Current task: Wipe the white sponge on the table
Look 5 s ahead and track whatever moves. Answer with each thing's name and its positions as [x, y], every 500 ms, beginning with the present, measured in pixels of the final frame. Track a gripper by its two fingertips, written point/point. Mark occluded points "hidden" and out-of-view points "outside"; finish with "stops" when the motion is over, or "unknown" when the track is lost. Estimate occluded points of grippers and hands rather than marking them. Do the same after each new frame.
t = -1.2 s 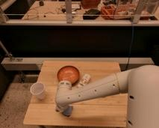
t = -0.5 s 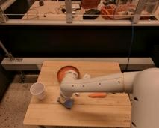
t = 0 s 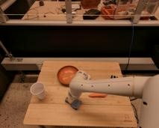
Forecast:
blue sponge: [74, 102] [75, 112] [67, 119] [55, 116] [58, 107] [62, 103] [69, 108] [70, 114] [63, 117] [57, 112] [56, 110]
robot's right gripper: [75, 97]/[69, 103] [77, 106]/[70, 113] [68, 112]/[62, 122] [56, 110]/[50, 120] [58, 100]/[52, 108] [65, 96]/[59, 103] [74, 100]/[69, 105] [73, 110]/[68, 117] [64, 110]/[57, 122] [58, 105]/[51, 117] [65, 97]/[58, 105]

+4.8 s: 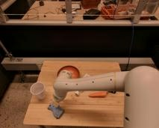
blue sponge: [56, 110] [56, 110] [56, 110] [56, 110] [56, 109] [60, 106] [66, 102] [69, 109] [71, 118] [60, 116] [60, 110]
robot's right gripper: [60, 99]/[54, 108] [68, 96]/[60, 106] [64, 104]/[50, 118] [61, 104]/[47, 118] [56, 107]/[51, 112] [58, 102]/[54, 105] [67, 97]/[62, 101] [76, 104]/[70, 108] [73, 113]/[67, 119] [60, 113]/[55, 119] [57, 103]/[52, 108]

